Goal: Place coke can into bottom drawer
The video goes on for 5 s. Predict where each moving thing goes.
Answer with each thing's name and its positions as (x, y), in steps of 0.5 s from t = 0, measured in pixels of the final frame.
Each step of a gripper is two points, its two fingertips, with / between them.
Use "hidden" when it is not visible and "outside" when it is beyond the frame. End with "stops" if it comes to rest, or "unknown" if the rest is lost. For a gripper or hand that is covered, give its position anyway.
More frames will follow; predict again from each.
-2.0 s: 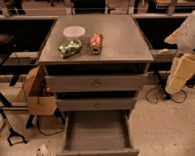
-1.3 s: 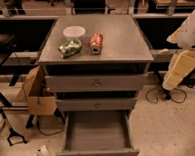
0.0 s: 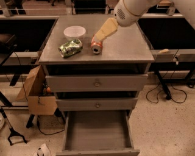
red coke can: (97, 43) (97, 43) (97, 43) (97, 43) (97, 43) (97, 43) (97, 43) (97, 43) (97, 43) (102, 43) (110, 41)
robot gripper with yellow fingers: (96, 40)/(126, 19) (95, 40)/(126, 19) (91, 41)/(122, 25) (87, 43)/(118, 32) (87, 45)/(118, 38) (85, 47)/(116, 42) (80, 46)/(111, 43) (83, 47)/(107, 44) (87, 48)/(104, 46) (95, 47)/(109, 45) (103, 45)/(116, 42)

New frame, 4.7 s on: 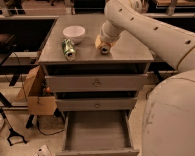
red coke can: (105, 43) (112, 39) (115, 44) (119, 60) (129, 90) (125, 107) (123, 111) (121, 114) (115, 121) (106, 129) (100, 132)
robot gripper with yellow fingers: (97, 47)/(112, 45) (105, 44)/(118, 40) (109, 49)/(121, 43) (114, 65)/(124, 59) (127, 96)/(133, 89) (123, 113)/(130, 107) (120, 116)/(127, 111) (118, 119)/(125, 113) (111, 125)/(119, 120) (103, 132)/(110, 129) (96, 134)/(104, 132)

